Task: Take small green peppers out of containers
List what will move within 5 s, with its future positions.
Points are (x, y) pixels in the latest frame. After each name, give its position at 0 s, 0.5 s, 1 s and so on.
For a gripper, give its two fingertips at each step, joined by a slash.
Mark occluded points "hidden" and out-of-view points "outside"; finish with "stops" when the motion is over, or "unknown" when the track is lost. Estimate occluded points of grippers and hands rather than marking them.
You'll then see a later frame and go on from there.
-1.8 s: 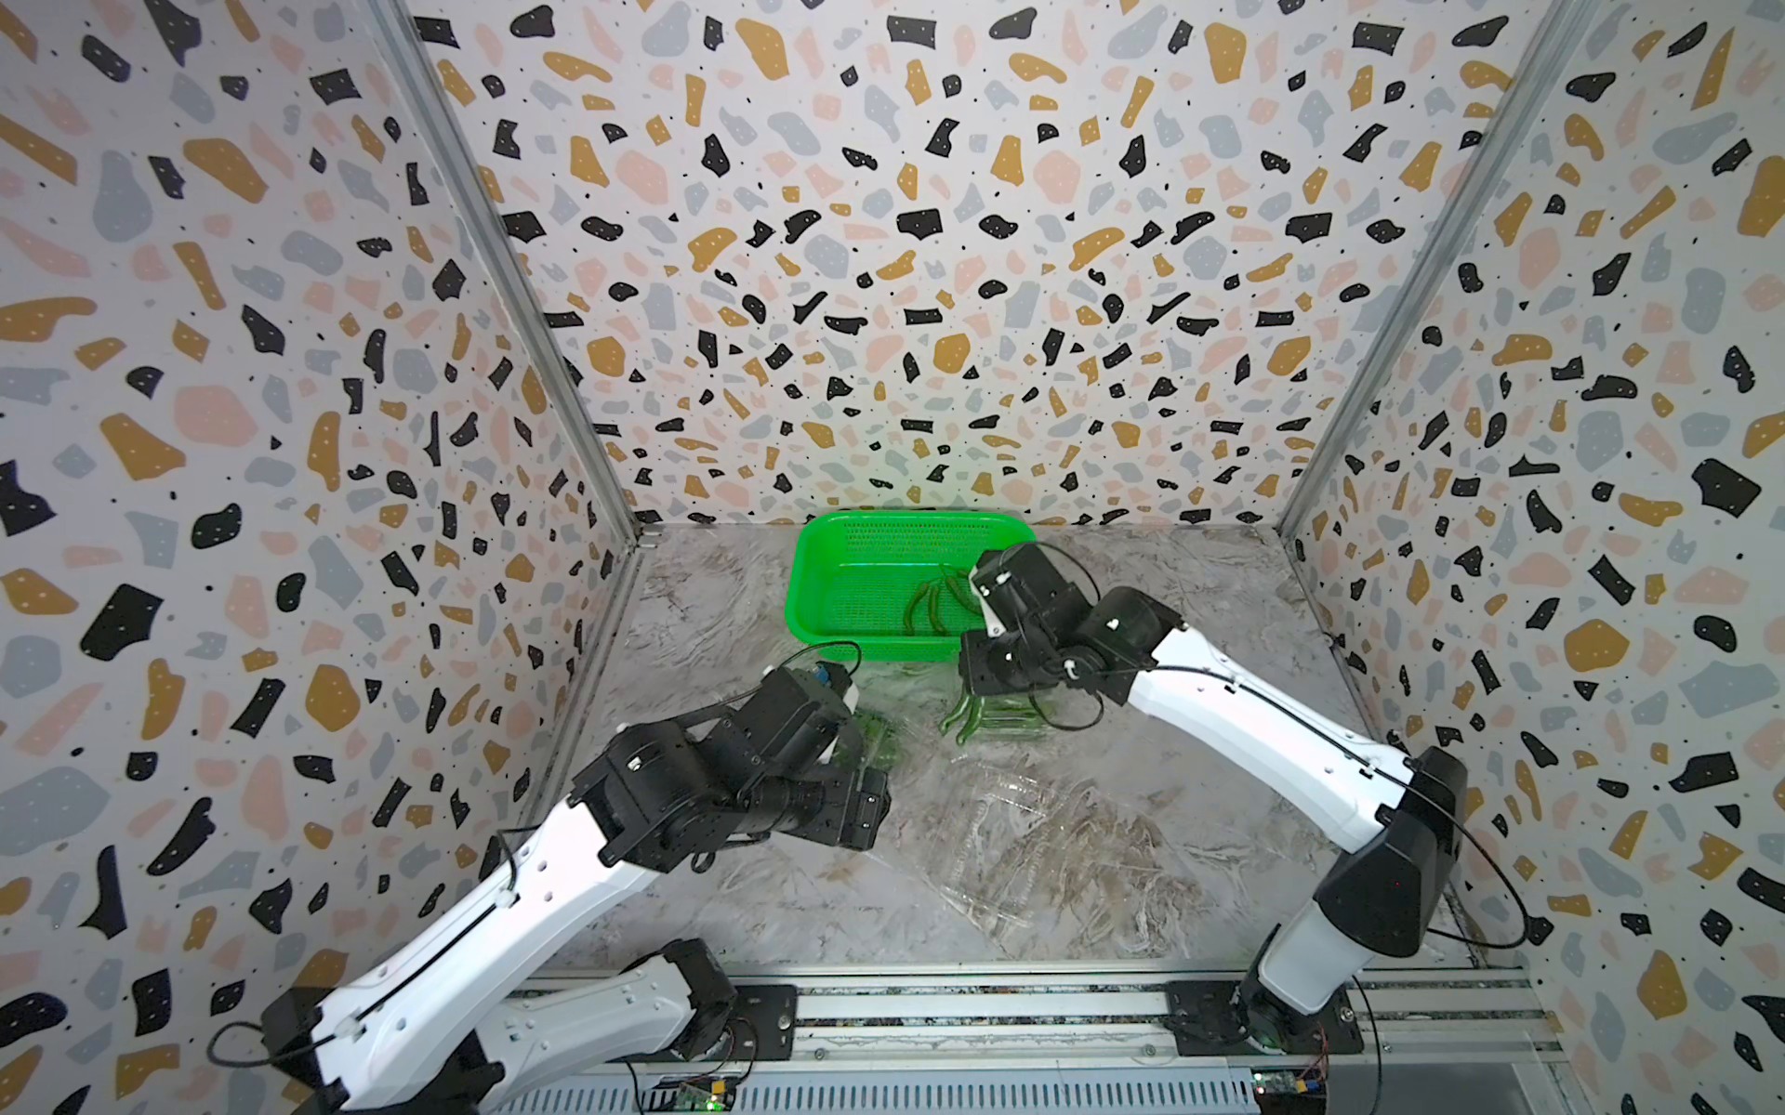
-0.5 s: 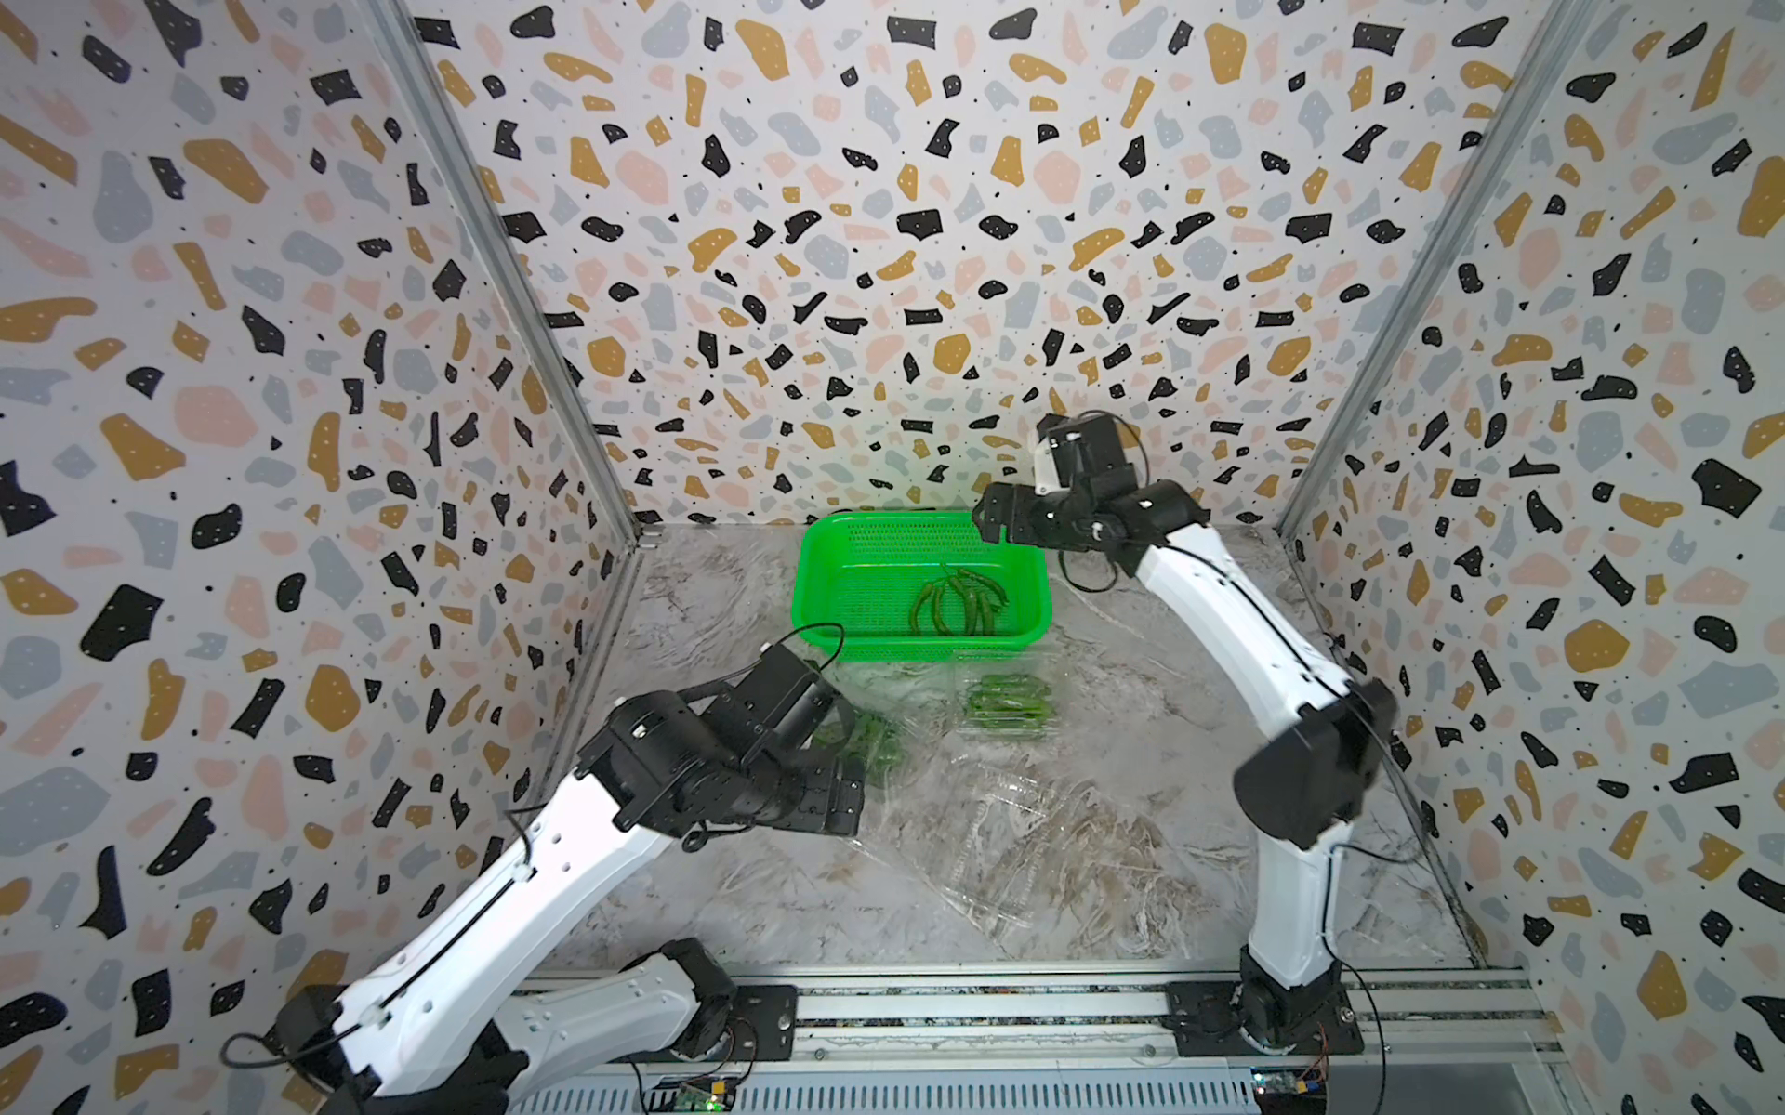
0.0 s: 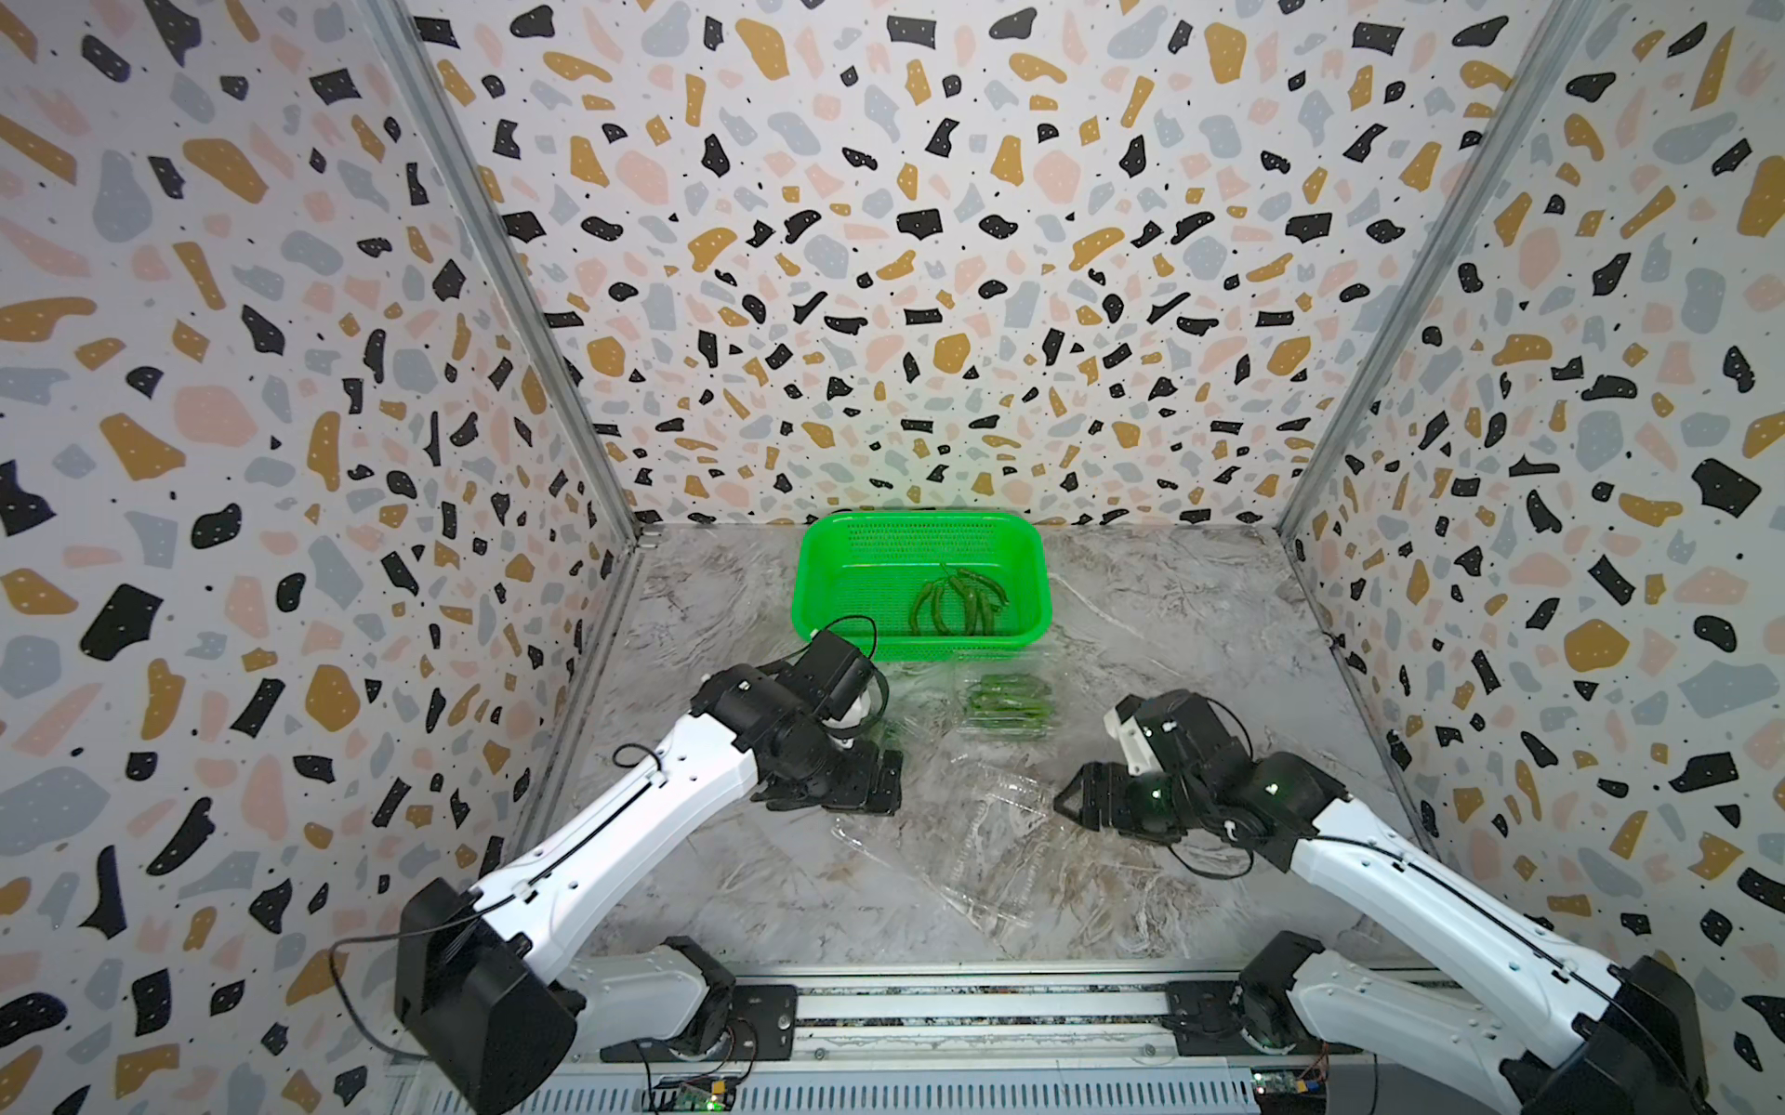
clear plastic clamshell container: (999, 839) (999, 839) (982, 836) (1057, 640) (1160, 649) stops
left gripper: (898, 808)/(901, 758) (887, 817)/(890, 767) (859, 831)/(865, 780) (842, 801)/(848, 736) (844, 802)/(850, 738) (848, 784)/(853, 723) (843, 723)/(843, 672) (860, 701)/(854, 660) (867, 737)/(853, 698) (855, 726)/(848, 686) (853, 725)/(846, 685)
right gripper: (1057, 803)/(1079, 825) (1043, 864)/(1057, 878) (1060, 856)/(1071, 867) (1151, 691)/(1161, 702) (1213, 682)/(1222, 695) (1149, 628)/(1165, 650) (936, 706)/(927, 737) (900, 728)/(893, 761) (894, 735)/(887, 768) (895, 726)/(884, 760) (890, 718)/(880, 751)

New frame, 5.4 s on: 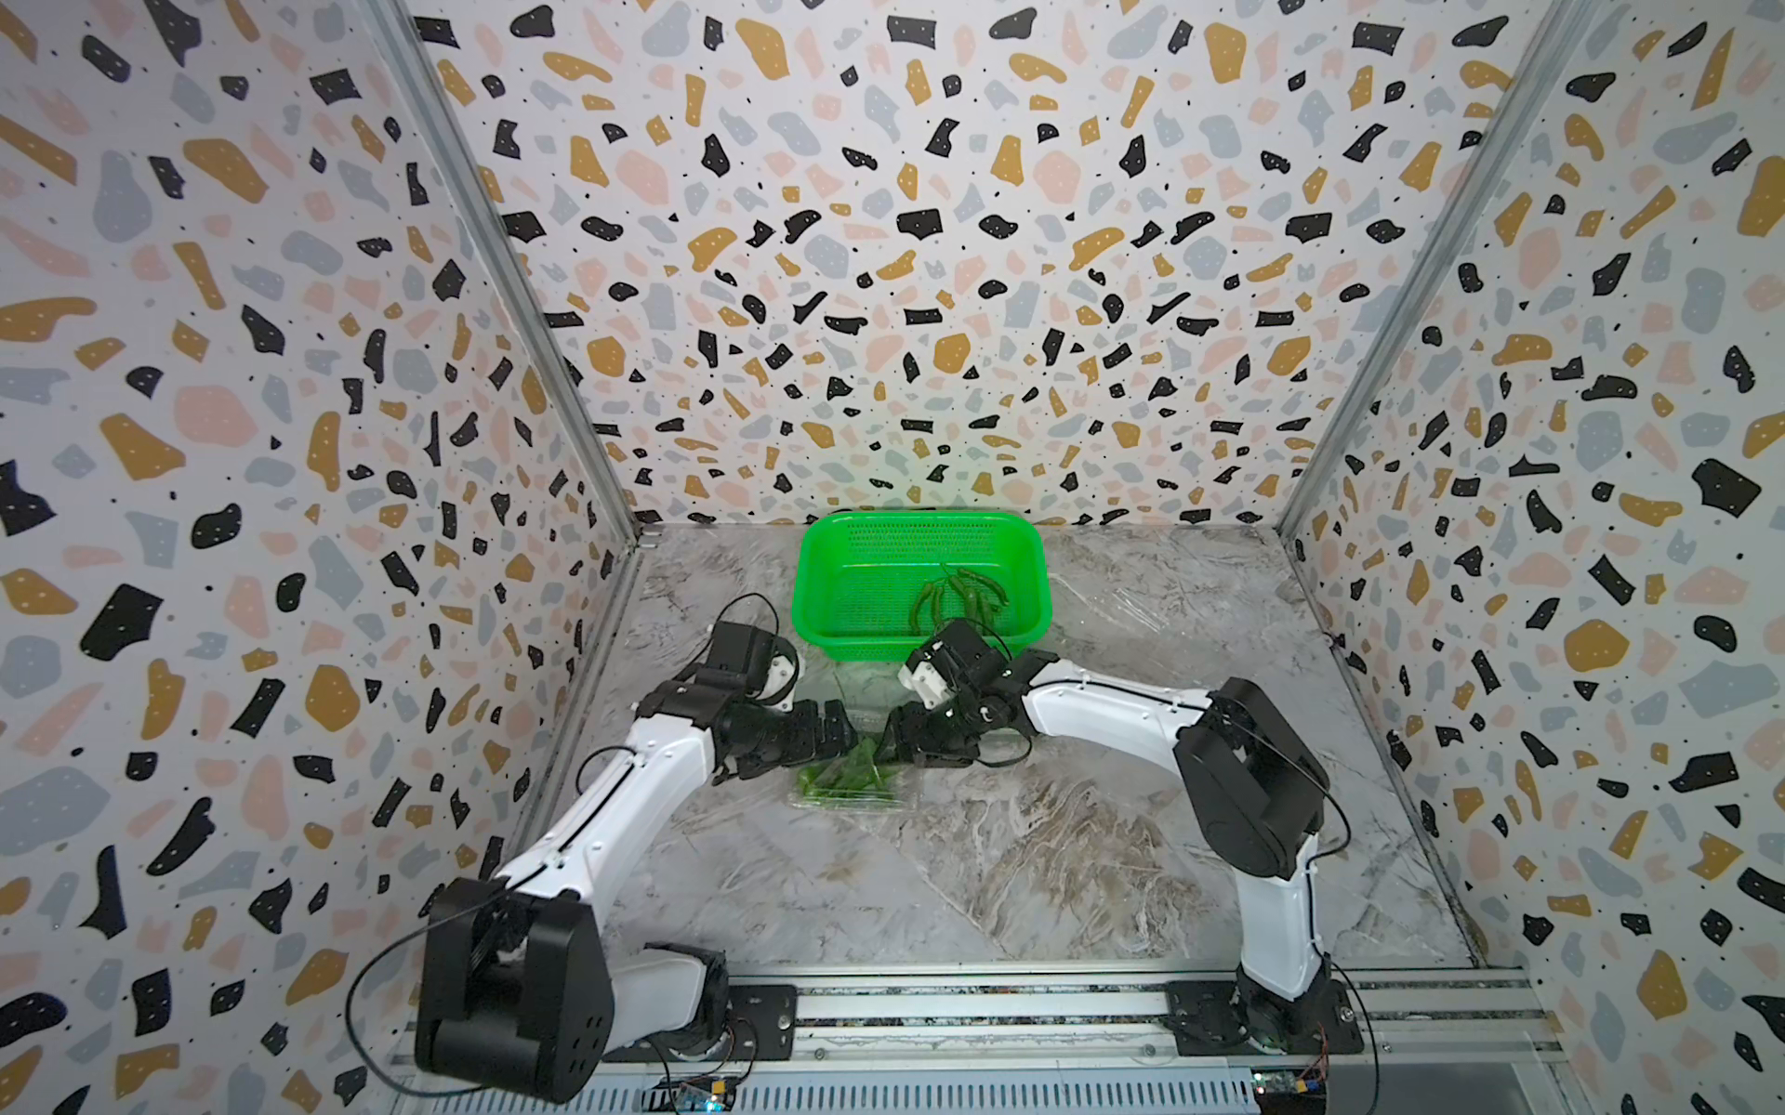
clear plastic clamshell container: (848, 769) (887, 859) (887, 859) (887, 859) (887, 859) (887, 858) (889, 852) stops
bunch of small green peppers: (848, 772) (887, 856) (887, 854) (887, 853) (887, 853) (887, 853) (889, 848) stops
left gripper: (856, 744)/(842, 705) (879, 864)/(862, 825) (885, 833)/(876, 789) (895, 806)/(893, 759) (916, 799)/(916, 751) (909, 809)/(907, 759) (908, 816)/(908, 768) (906, 821)/(909, 773) (910, 812)/(912, 763) (915, 803)/(916, 755) (887, 795)/(889, 745)
right gripper: (887, 728)/(879, 761) (918, 783)/(912, 820) (958, 819)/(951, 858) (988, 837)/(979, 879) (976, 794)/(968, 833) (973, 810)/(965, 852) (969, 797)/(960, 837) (962, 788)/(962, 822) (946, 796)/(973, 812) (924, 788)/(941, 811) (915, 784)/(943, 802)

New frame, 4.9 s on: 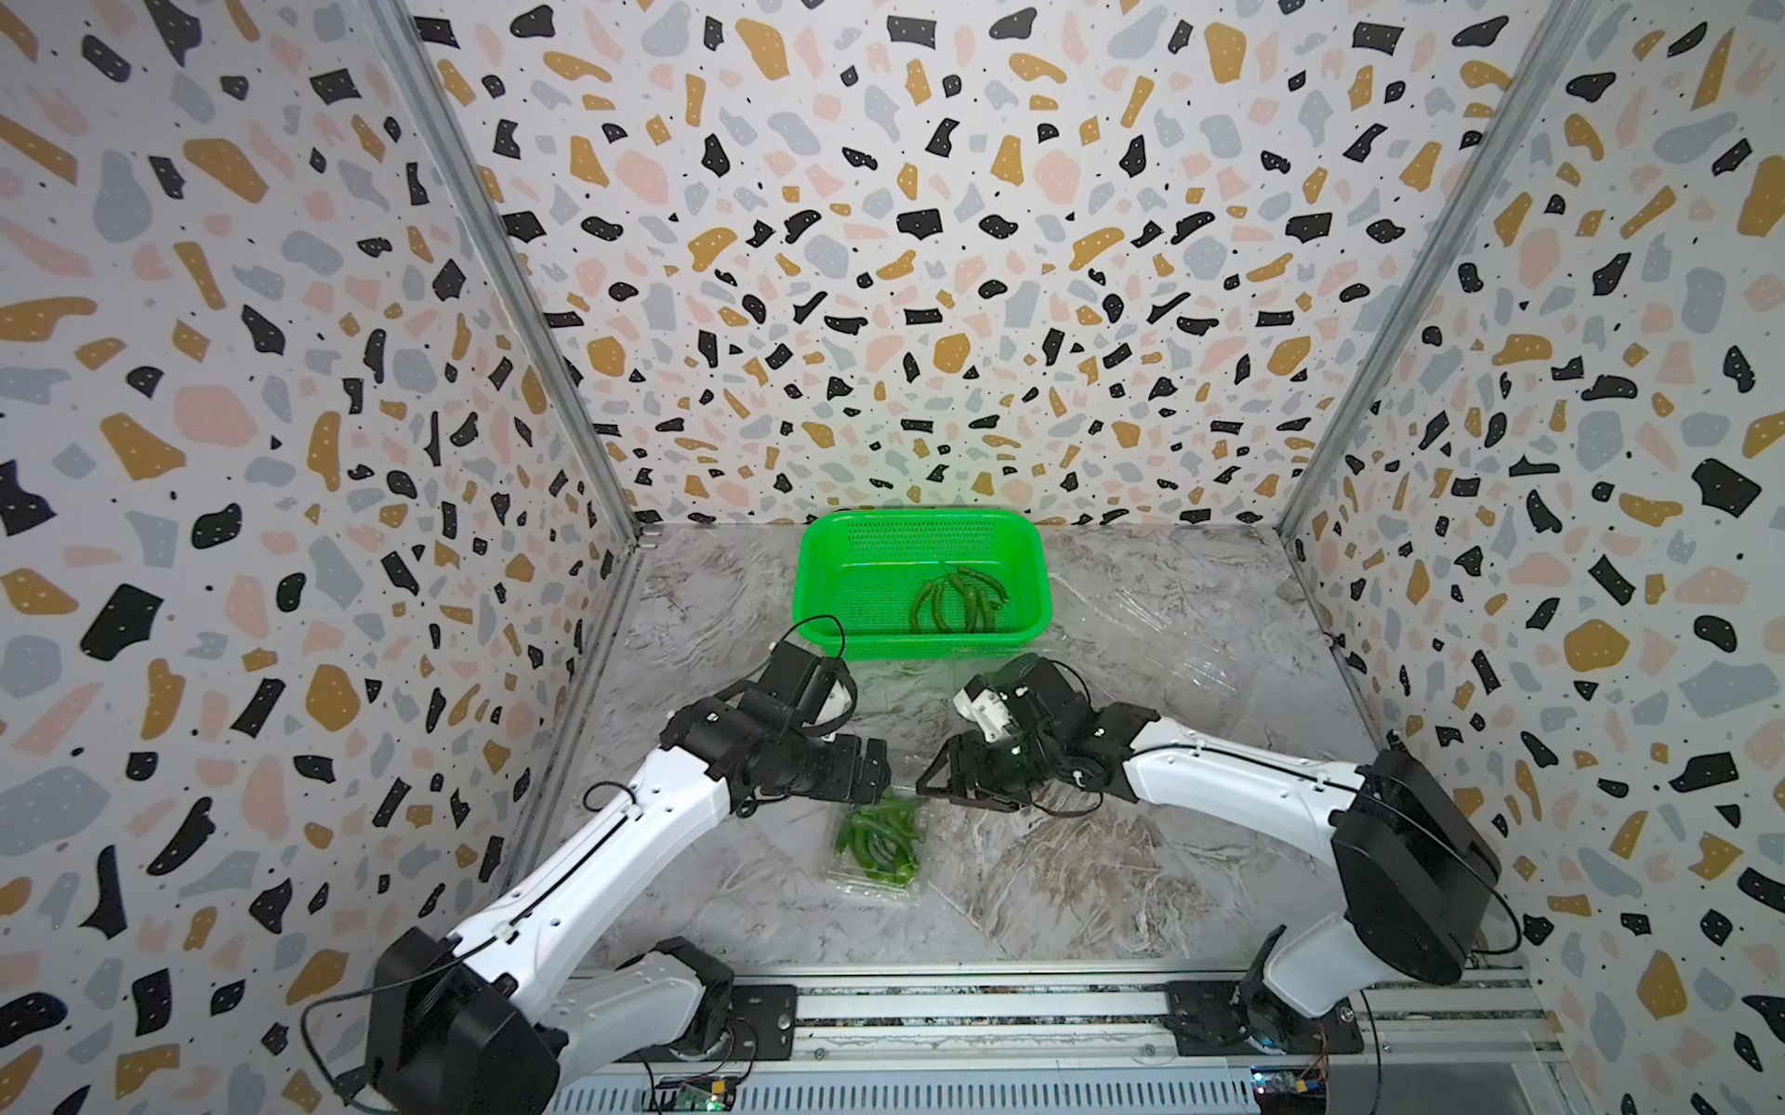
right gripper: (918, 783)/(946, 800) (906, 789)/(934, 808) (910, 786)/(939, 805) (918, 778)/(950, 797) (911, 773)/(943, 793) (898, 769)/(926, 792) (896, 769)/(920, 796) (902, 779)/(929, 806) (929, 794)/(962, 817) (940, 803)/(975, 822) (914, 805)/(944, 822)

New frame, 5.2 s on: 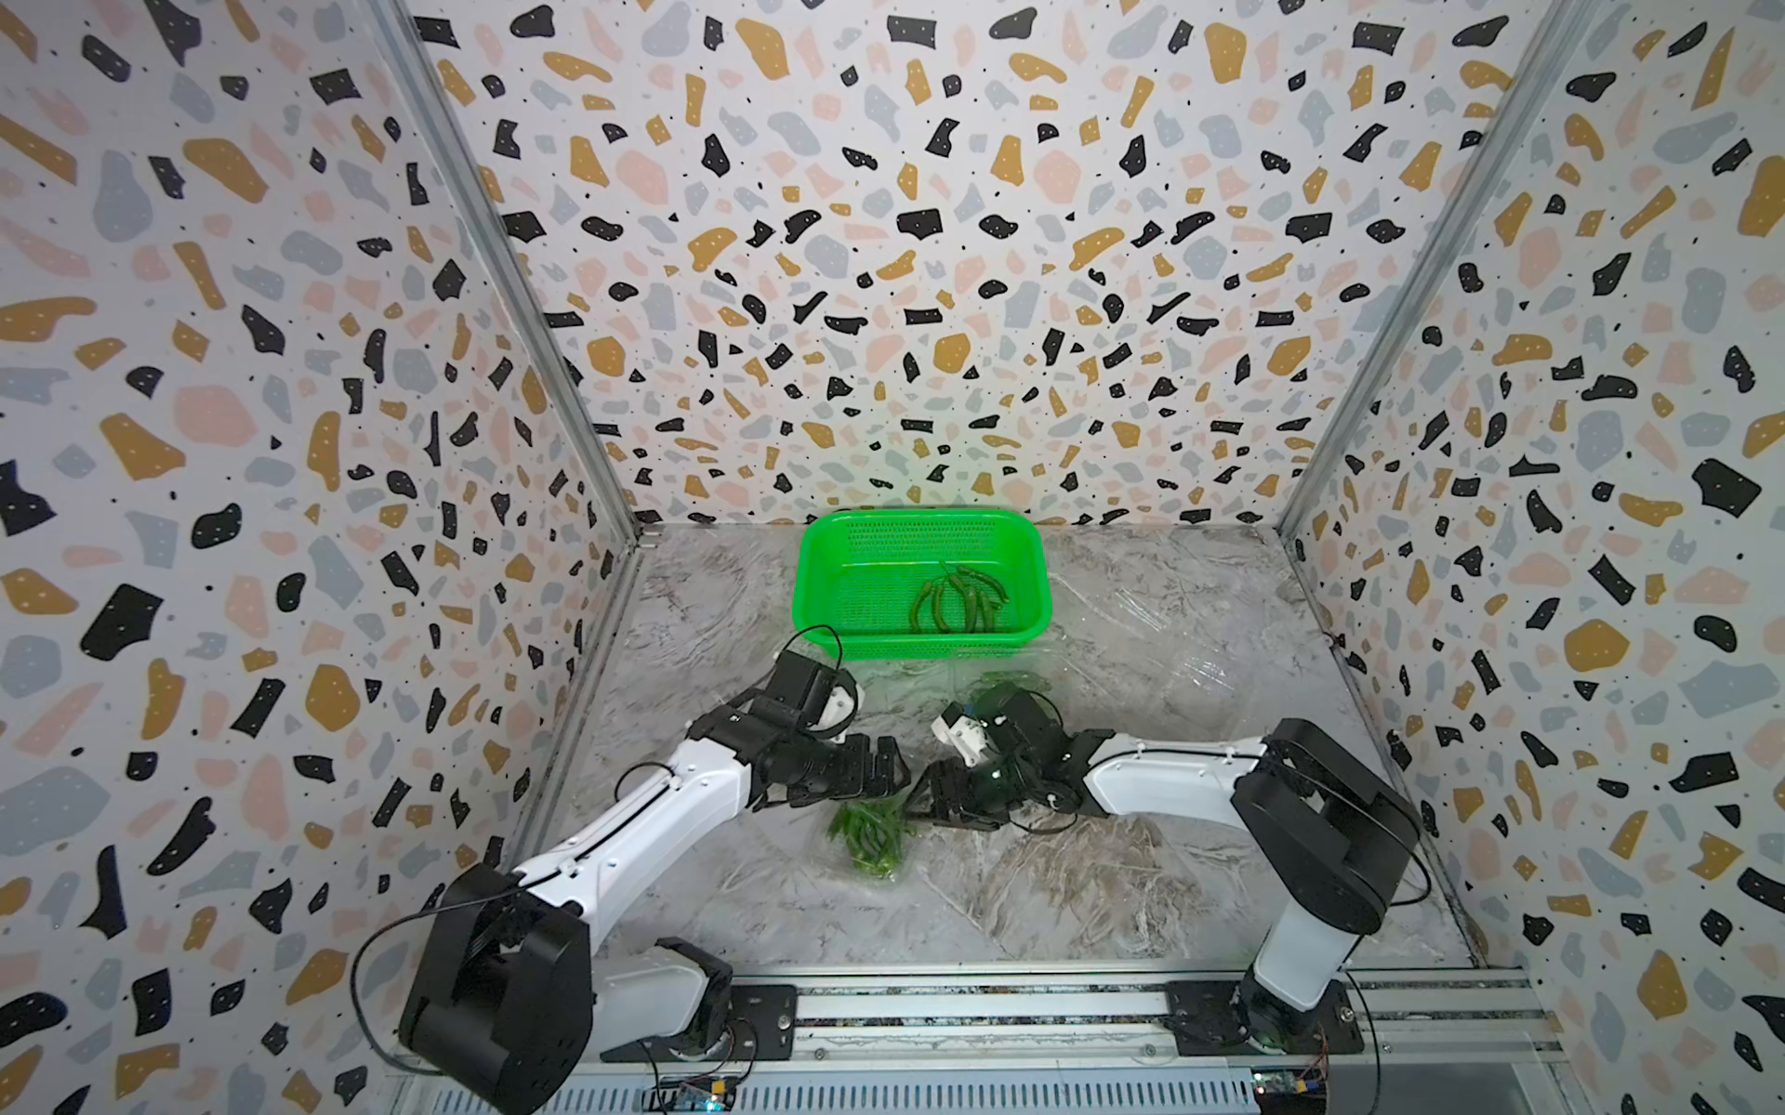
left gripper: (909, 783)/(895, 739) (913, 787)/(897, 744) (915, 789)/(898, 745) (915, 787)/(896, 744) (915, 786)/(897, 744) (915, 791)/(898, 748) (915, 797)/(898, 753) (879, 789)/(881, 739) (887, 833)/(901, 780) (899, 855)/(917, 806) (906, 855)/(924, 814)

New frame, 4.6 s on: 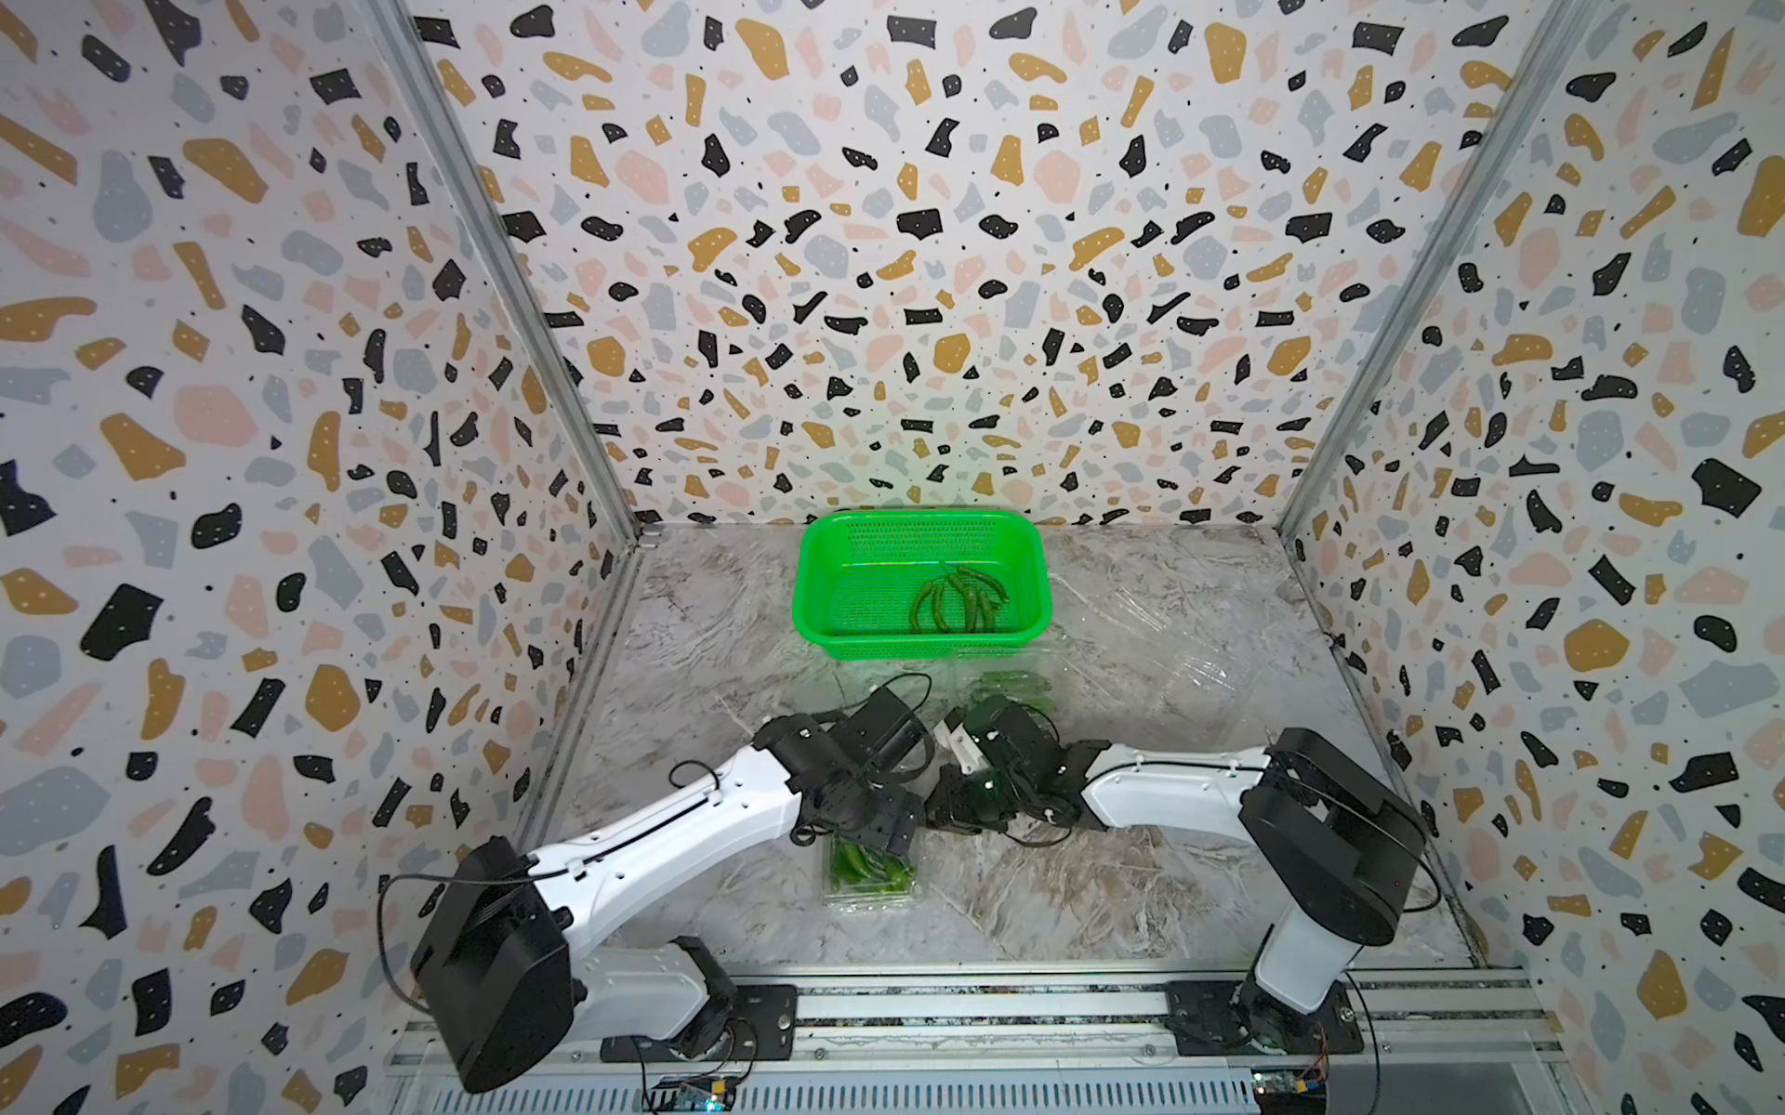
clear plastic clamshell container: (870, 861) (867, 861) (868, 855) (877, 841) (884, 828) stops
bunch of small green peppers: (870, 861) (867, 863) (876, 858) (900, 845) (923, 833) (926, 831) (928, 828) stops
left gripper: (901, 859)/(920, 811) (908, 853)/(926, 815) (887, 838)/(903, 805) (834, 813)/(847, 781) (785, 789)/(796, 758) (804, 793)/(807, 750) (823, 797)/(818, 742) stops
right gripper: (923, 814)/(937, 828) (927, 818)/(941, 832) (935, 816)/(948, 830) (947, 808)/(960, 822) (958, 801)/(969, 815) (931, 816)/(950, 834) (904, 831)/(931, 853) (911, 821)/(941, 846) (904, 820)/(934, 847) (902, 813)/(931, 839) (905, 806)/(932, 832)

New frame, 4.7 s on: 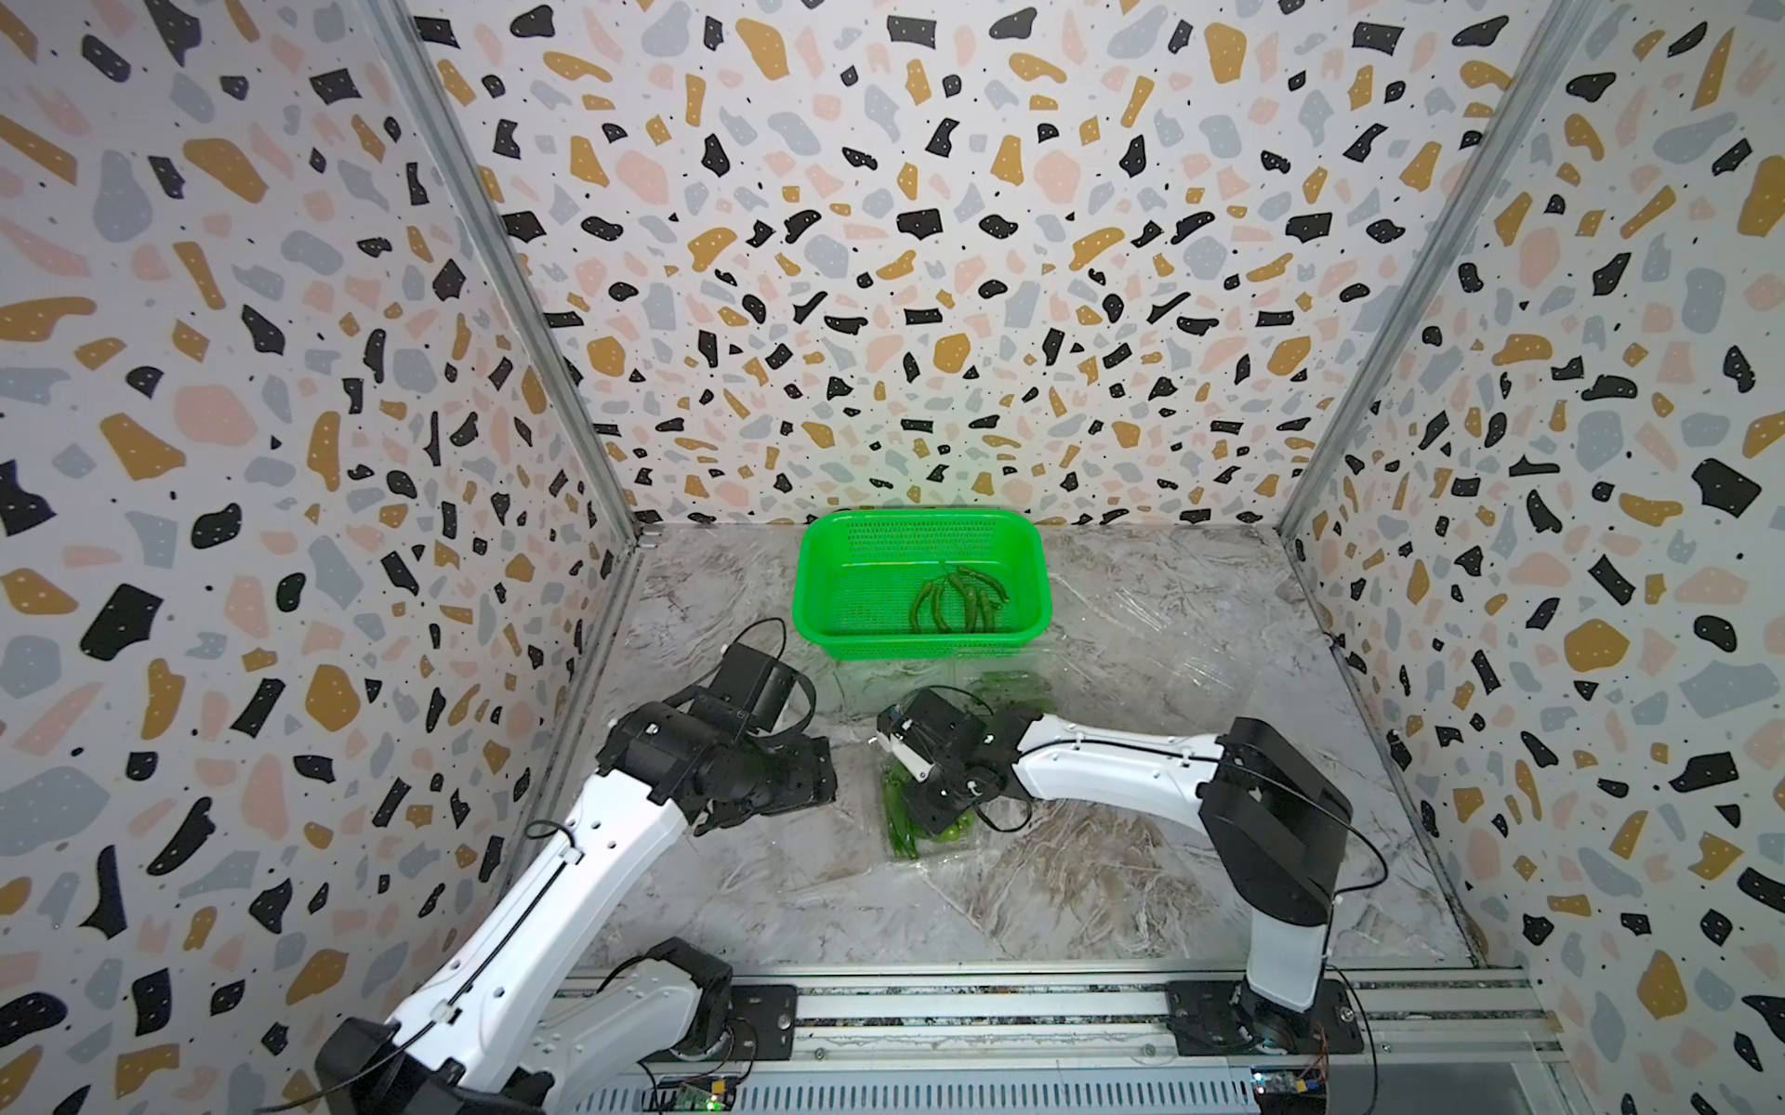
clear plastic clamshell container: (887, 817) (887, 817) (887, 817) (887, 817) (887, 817) (887, 817) (887, 817) (887, 817) (887, 817) (893, 821) (883, 854)
right gripper: (904, 808)/(932, 833) (906, 805)/(932, 831) (909, 801)/(932, 828) (902, 791)/(924, 815) (905, 783)/(927, 802) (904, 802)/(930, 818) (920, 799)/(937, 813) (921, 777)/(937, 791) (915, 779)/(934, 797) (918, 789)/(944, 811) (927, 787)/(956, 804)

